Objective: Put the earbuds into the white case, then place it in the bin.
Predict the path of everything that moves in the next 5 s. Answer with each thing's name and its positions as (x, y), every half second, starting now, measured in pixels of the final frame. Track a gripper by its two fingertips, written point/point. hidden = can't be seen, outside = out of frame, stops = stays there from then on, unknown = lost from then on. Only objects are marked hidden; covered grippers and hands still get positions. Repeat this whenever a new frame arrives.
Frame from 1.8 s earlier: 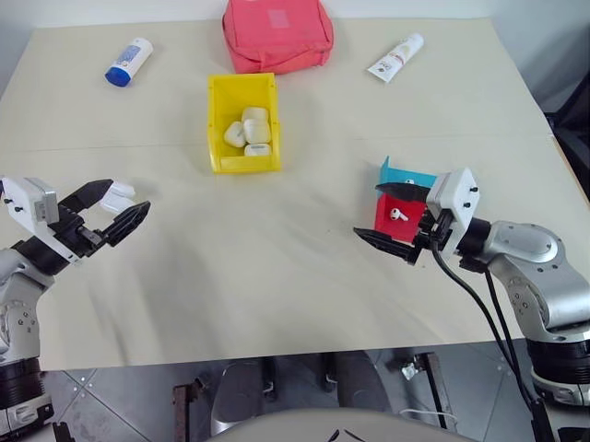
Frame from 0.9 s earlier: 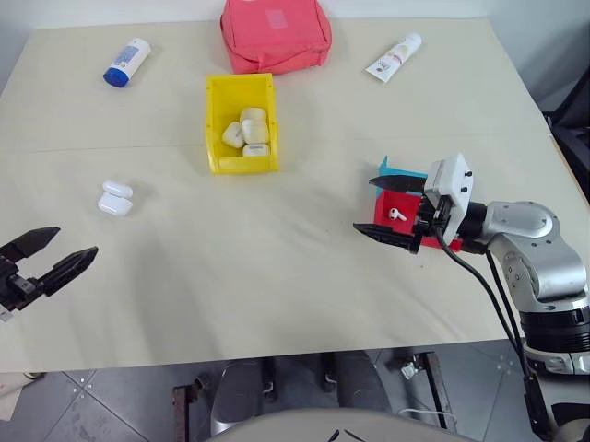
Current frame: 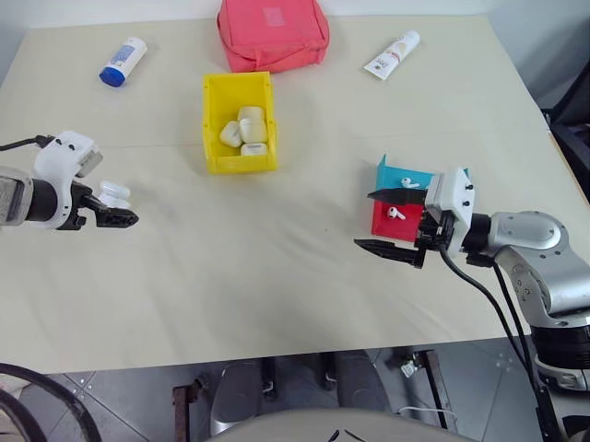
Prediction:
white earbud charging case: (113, 198) (112, 197) (124, 192) (125, 192) (243, 155) (342, 166) (362, 221) (358, 247) (359, 256) stops
white earbud: (409, 183) (408, 183) (417, 185) (417, 185) (425, 187) (428, 187) (428, 187) (427, 187) stops
left gripper: (111, 208)/(138, 219) (107, 205)/(133, 220) (120, 192)/(145, 208) (124, 190)/(144, 202) (244, 145)/(257, 176) (346, 150)/(352, 193) (371, 204)/(370, 248) (368, 229)/(365, 273) (371, 239)/(367, 284) stops
right gripper: (367, 195)/(354, 241) (371, 197)/(356, 242) (372, 198)/(356, 242) (372, 191)/(356, 236) (415, 189)/(392, 233) (463, 205)/(433, 248) (482, 230)/(455, 267) (470, 230)/(452, 258) (448, 224)/(438, 252) (440, 220)/(435, 248) (440, 217)/(437, 243)

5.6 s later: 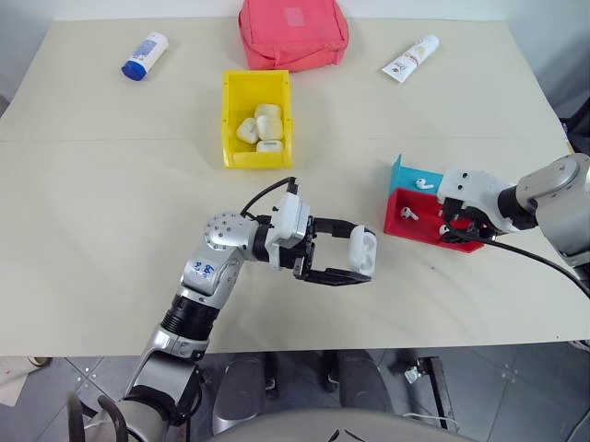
white earbud charging case: (363, 250) (363, 250) (364, 249) (366, 237) (375, 211) (366, 217) (374, 227) (370, 227) (366, 224) (365, 217) (353, 198)
white earbud: (447, 231) (445, 224) (442, 216) (417, 194) (387, 192) (376, 197) (384, 216) (380, 218) (377, 216) (373, 209) (359, 189)
left gripper: (373, 234)/(372, 279) (374, 233)/(372, 278) (374, 232)/(373, 277) (377, 221)/(375, 264) (383, 197)/(383, 241) (376, 203)/(375, 250) (383, 211)/(382, 256) (379, 211)/(377, 256) (377, 208)/(374, 253) (378, 202)/(373, 245) (365, 183)/(362, 224)
right gripper: (440, 215)/(440, 239) (439, 213)/(438, 231) (438, 210)/(437, 222) (415, 186)/(408, 201) (387, 182)/(376, 199) (376, 188)/(367, 204) (383, 206)/(376, 223) (378, 208)/(372, 229) (378, 208)/(372, 230) (392, 205)/(387, 227) (477, 230)/(458, 250)

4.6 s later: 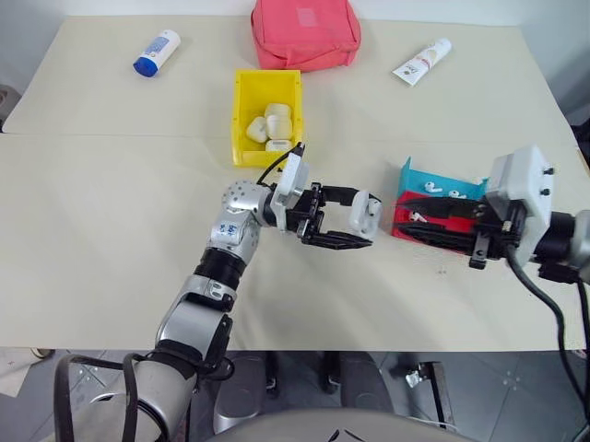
white earbud charging case: (365, 215) (354, 196) (355, 191) (348, 193) (342, 199) (342, 198) (340, 198) (337, 197) stops
white earbud: (372, 207) (360, 187) (361, 183) (353, 184) (348, 191) (347, 190) (344, 190) (342, 189) stops
left gripper: (379, 200)/(372, 243) (366, 181)/(363, 222) (367, 176)/(365, 217) (359, 178)/(360, 219) (352, 184)/(356, 225) (352, 184)/(356, 224) (350, 183)/(355, 224) (347, 182)/(353, 223) stops
right gripper: (398, 204)/(395, 226) (487, 233)/(461, 257) (507, 229)/(468, 257) (478, 199)/(463, 210) (454, 176)/(449, 180) (435, 178)/(429, 183) (423, 182)/(417, 186) stops

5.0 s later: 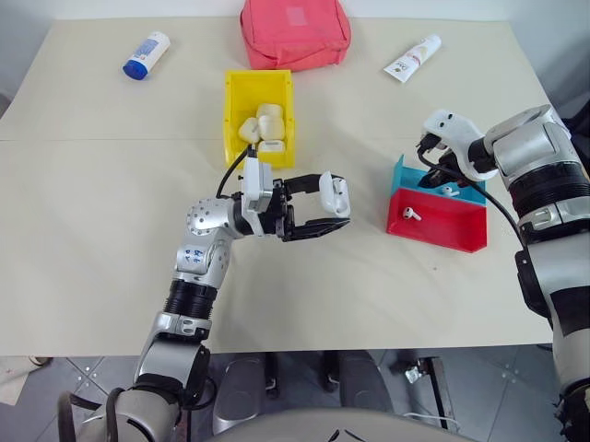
white earbud charging case: (335, 195) (337, 188) (357, 180) (372, 176) (373, 174) (372, 172) (363, 190) (367, 189) (368, 192) (364, 198) (359, 204)
white earbud: (338, 187) (342, 180) (362, 171) (379, 168) (381, 165) (380, 163) (370, 182) (374, 180) (375, 183) (372, 189) (366, 196)
white earbud: hidden hidden (409, 120) (392, 149) (381, 180) (386, 200) (389, 187) (376, 187) (372, 194) (369, 203) (363, 212)
left gripper: (343, 180)/(350, 220) (346, 172)/(352, 214) (366, 164)/(369, 206) (380, 161)/(382, 203) (383, 160)/(382, 202) (385, 158)/(382, 202) (375, 176)/(372, 217) (378, 175)/(376, 217) (380, 179)/(377, 221) (378, 184)/(374, 227) (371, 191)/(366, 233)
right gripper: (421, 181)/(418, 185) (416, 148)/(412, 152) (411, 116)/(400, 126) (396, 144)/(383, 151) (387, 176)/(374, 182) (393, 193)/(381, 199) (395, 178)/(383, 186) (380, 182)/(369, 189) (375, 190)/(364, 197) (372, 198)/(362, 207) (366, 205)/(356, 217)

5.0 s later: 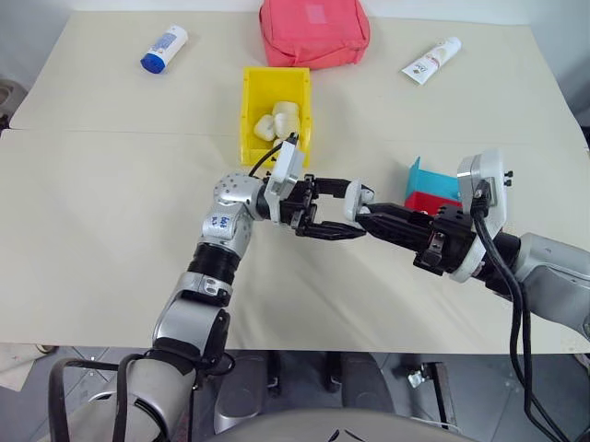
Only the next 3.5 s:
white earbud charging case: (359, 204) (358, 205) (357, 205) (355, 203) (358, 204) (366, 206) (369, 203) (360, 175)
left gripper: (371, 191)/(366, 233) (370, 191)/(365, 234) (369, 192)/(365, 234) (367, 190)/(363, 231) (367, 189)/(364, 231) (371, 188)/(368, 232) (372, 184)/(368, 225) (365, 158)/(366, 197)
right gripper: (366, 205)/(356, 217) (365, 206)/(355, 219) (364, 206)/(354, 219) (364, 206)/(346, 227) (360, 200)/(342, 221) (351, 184)/(340, 197) (367, 186)/(360, 194) (422, 184)/(407, 197)

